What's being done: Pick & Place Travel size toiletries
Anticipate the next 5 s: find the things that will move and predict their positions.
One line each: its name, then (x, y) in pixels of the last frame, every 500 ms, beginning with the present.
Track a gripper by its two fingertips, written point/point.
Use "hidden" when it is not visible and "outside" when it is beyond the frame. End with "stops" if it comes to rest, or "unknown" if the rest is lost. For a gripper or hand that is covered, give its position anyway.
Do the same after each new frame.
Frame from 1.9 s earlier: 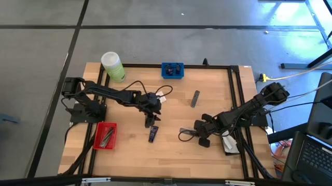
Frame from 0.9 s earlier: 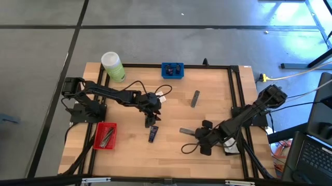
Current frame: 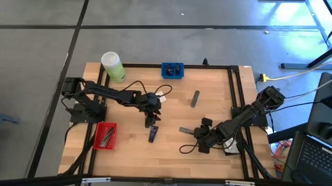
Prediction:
gray sachet: (187, 131) (187, 131) (187, 132) (188, 134) (188, 136) (188, 137) (187, 137) (186, 138) (183, 139) (181, 139) (179, 140)
robot's left gripper: (161, 115)/(161, 120) (161, 115)/(161, 120) (161, 115)/(161, 120) (161, 115)/(161, 120) (161, 115)/(161, 120) (161, 115)/(161, 120) (166, 121)/(166, 126) (172, 125)/(171, 130) (174, 127)/(173, 131) (175, 132)/(174, 136) (175, 135)/(174, 139)
robot's right gripper: (197, 139)/(198, 132) (197, 140)/(198, 131) (197, 138)/(199, 132) (198, 136)/(198, 135) (199, 137)/(199, 137) (199, 137)/(199, 137) (198, 137)/(198, 137) (196, 138)/(196, 138) (194, 139)/(194, 139) (192, 139)/(192, 139) (189, 138)/(189, 138)

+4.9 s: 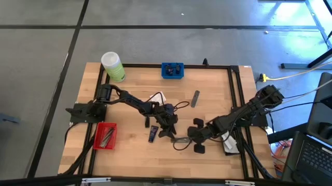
gray sachet: (179, 140) (179, 140) (178, 140) (177, 140) (176, 140) stops
robot's right gripper: (190, 139)/(190, 139) (188, 138)/(188, 138) (188, 141)/(188, 141) (189, 146)/(189, 141) (189, 144)/(189, 139) (185, 145)/(185, 138) (184, 142)/(184, 135) (184, 140)/(184, 139) (187, 142)/(187, 141) (186, 144)/(186, 144) (186, 145)/(186, 144)

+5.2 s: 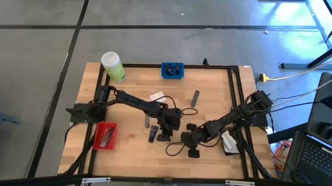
gray sachet: (174, 138) (173, 138) (173, 137) (173, 138) (171, 136) (161, 121) (138, 115) (119, 120) (111, 132) (108, 135) (108, 135)
robot's left gripper: (172, 137)/(170, 141) (171, 137)/(169, 143) (168, 137)/(167, 141) (166, 140)/(166, 141) (164, 136)/(164, 137) (153, 124)/(153, 125) (132, 122)/(133, 122) (115, 129)/(115, 129) (105, 141)/(106, 141) (103, 144)/(103, 144) (102, 144)/(104, 145)
robot's right gripper: (186, 145)/(185, 144) (184, 142)/(184, 141) (182, 141)/(182, 141) (181, 142)/(181, 142) (186, 143)/(186, 135) (193, 132)/(194, 128) (194, 118)/(194, 118) (198, 106)/(198, 106) (201, 103)/(201, 103) stops

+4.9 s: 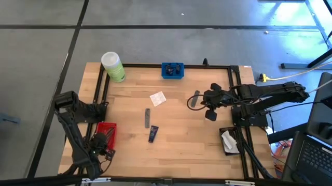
robot's left gripper: (102, 144)/(103, 144) (95, 140)/(100, 143) (111, 129)/(115, 132) (126, 112)/(130, 117) (141, 108)/(145, 113) (165, 111)/(166, 116) (163, 98)/(165, 102) (166, 98)/(168, 103) (164, 100)/(166, 104) (164, 101)/(164, 102) (167, 105)/(167, 105)
robot's right gripper: (201, 103)/(201, 103) (201, 104)/(201, 104) (199, 105)/(199, 105) (196, 106)/(196, 105) (201, 111)/(201, 110) (202, 111)/(203, 109) (195, 107)/(197, 101) (196, 107)/(197, 102) (196, 106)/(197, 102) (196, 106)/(197, 103) (194, 110)/(194, 108)

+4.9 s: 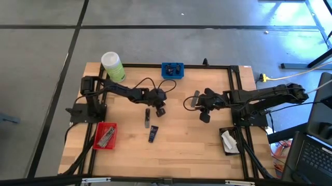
white square packet: hidden (170, 112) (174, 121) (175, 120) (177, 122) (180, 127) (184, 131) (199, 137) (218, 139) (227, 139) (229, 139)
robot's left gripper: (165, 104)/(165, 104) (175, 115)/(175, 115) (177, 124)/(177, 124) (178, 122)/(178, 122) (179, 121)/(179, 121) (179, 121)/(179, 121) (179, 121)/(176, 124) (180, 118)/(176, 123) stops
robot's right gripper: (195, 108)/(196, 105) (191, 119)/(191, 117) (186, 120)/(185, 116) (183, 120)/(182, 113) (182, 119)/(181, 114) (181, 118)/(181, 118) (189, 125)/(189, 125) (205, 134)/(205, 134) (222, 140)/(222, 140) (236, 142)/(236, 142) (245, 143)/(245, 143)

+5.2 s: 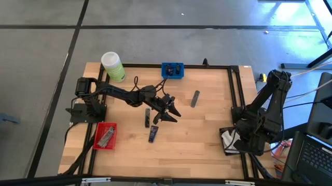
robot's left gripper: (181, 116)/(177, 121) (181, 116)/(177, 121) (181, 116)/(177, 121) (181, 116)/(177, 121) (181, 116)/(177, 121) (181, 116)/(177, 121) (181, 117)/(177, 121) (171, 107)/(171, 112) (159, 98)/(160, 102) stops
robot's right gripper: (243, 140)/(243, 140) (237, 134)/(237, 134) (239, 138)/(239, 138) (238, 141)/(239, 139) (236, 150)/(238, 142) (215, 136)/(217, 131) (203, 126)/(204, 125) (194, 121)/(194, 119) (189, 116)/(190, 111) (192, 112)/(193, 107) (194, 107)/(195, 103)

